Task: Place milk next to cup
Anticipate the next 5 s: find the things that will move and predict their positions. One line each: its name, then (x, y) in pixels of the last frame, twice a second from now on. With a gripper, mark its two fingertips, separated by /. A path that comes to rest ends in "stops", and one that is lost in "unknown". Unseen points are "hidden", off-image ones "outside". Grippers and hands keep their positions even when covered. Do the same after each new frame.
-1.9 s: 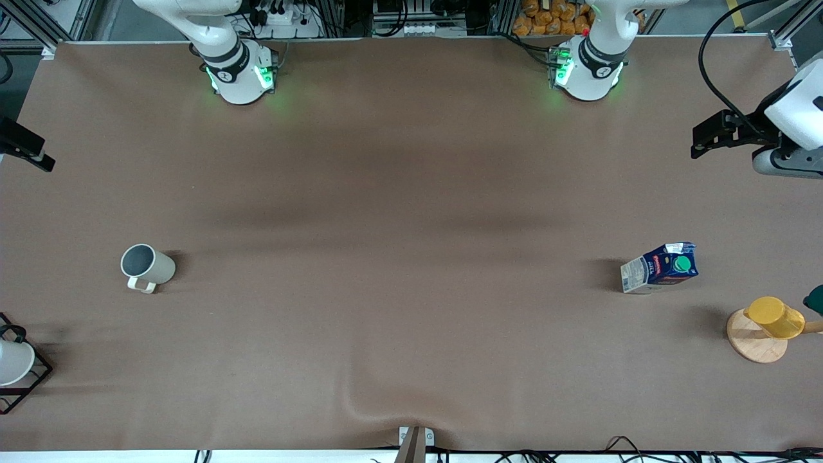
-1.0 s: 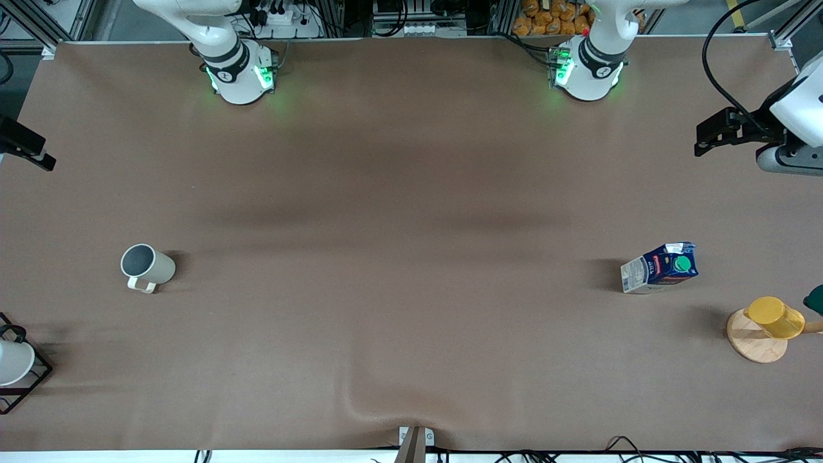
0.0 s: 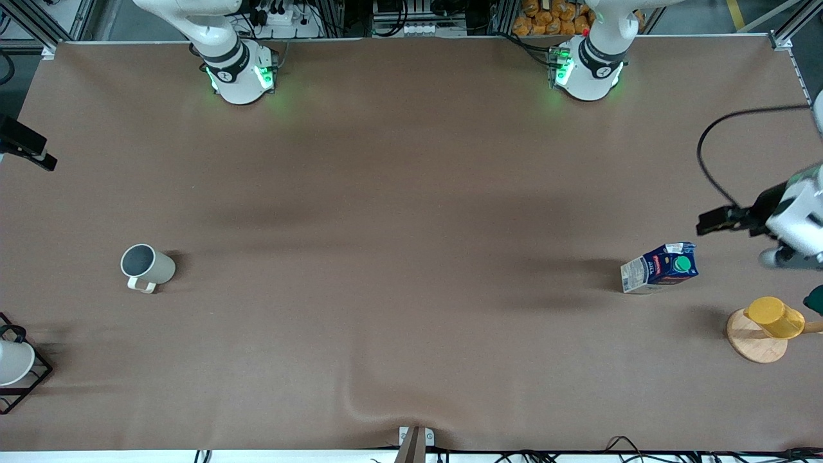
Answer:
blue and white milk carton: (658, 269) (658, 269) (658, 269) (658, 269) (658, 269) (672, 266) (687, 245) (684, 236) (685, 224) (680, 219) (673, 216)
light grey mug: (148, 266) (148, 266) (148, 266) (148, 266) (148, 266) (148, 266) (148, 266) (148, 266) (135, 276) (198, 277) (280, 277)
robot's left gripper: (700, 230)/(748, 231) (676, 256)/(720, 254) (663, 261)/(705, 259) (653, 263)/(694, 262) (656, 263)/(687, 262) (676, 260)/(695, 260) (693, 238)/(713, 237) (687, 229)/(708, 228) (692, 217)/(713, 216) (675, 207)/(696, 205) (673, 205)/(692, 204)
robot's right gripper: outside/(52, 166) outside/(52, 166) (34, 184)/(87, 181) (56, 236)/(104, 238) (75, 263)/(116, 263) (87, 255)/(124, 252) (107, 257)/(140, 254) (130, 263)/(149, 263) (127, 273)/(128, 273) (128, 288)/(130, 287) (245, 282)/(246, 281)

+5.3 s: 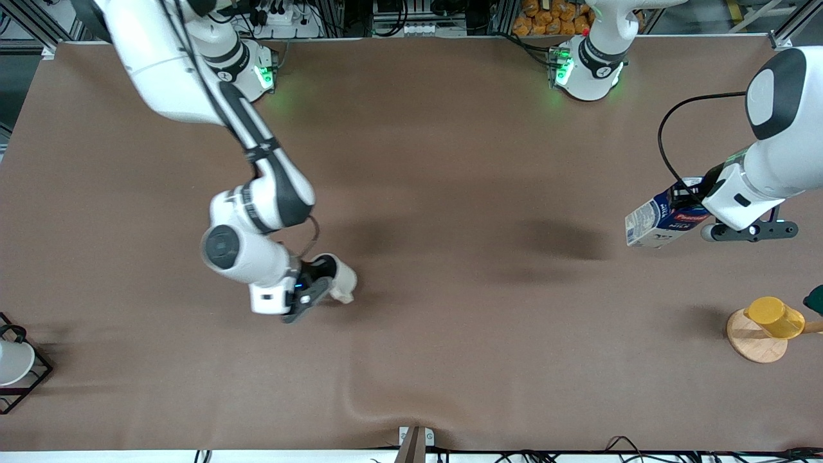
blue and white milk carton: (669, 213) (648, 212) (628, 210) (579, 203) (509, 194) (446, 188) (410, 204) (402, 214) stops
light grey mug: (333, 277) (361, 268) (389, 260) (401, 256) stops
robot's left gripper: (672, 205)/(691, 204) (659, 204)/(678, 203) (647, 204)/(665, 202) (581, 193)/(599, 189) (510, 179)/(528, 175) (435, 172)/(453, 170) (401, 189)/(418, 188) (399, 199)/(415, 198) (396, 204)/(415, 203) (384, 206)/(421, 203) (379, 195)/(420, 192)
robot's right gripper: (321, 288)/(322, 287) (374, 279)/(376, 277) (389, 269)/(395, 262) (344, 279)/(376, 260) (189, 302)/(227, 288) (71, 232)/(117, 221) (49, 188)/(96, 186) (30, 177)/(80, 177) (23, 170)/(74, 170) (19, 164)/(70, 165) (10, 162)/(63, 164)

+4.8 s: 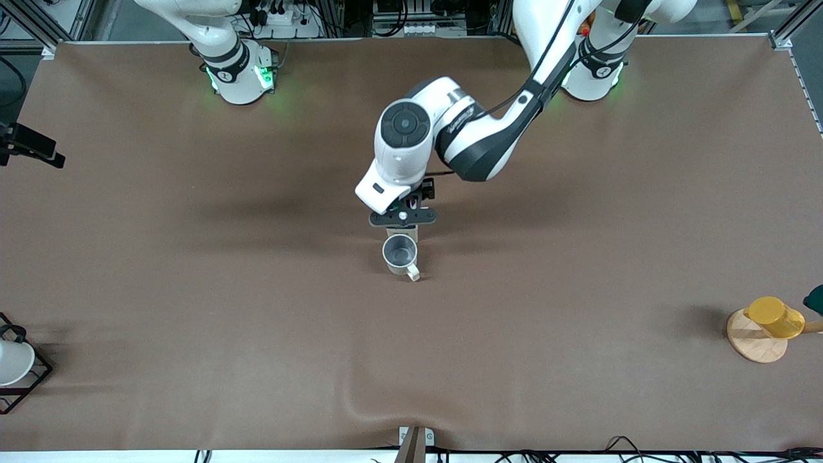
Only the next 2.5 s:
robot's left gripper: (377, 202)/(416, 199) (430, 193)/(474, 185) (557, 181)/(606, 172) (631, 147)/(684, 143) (689, 134)/(747, 139) (698, 136)/(758, 139)

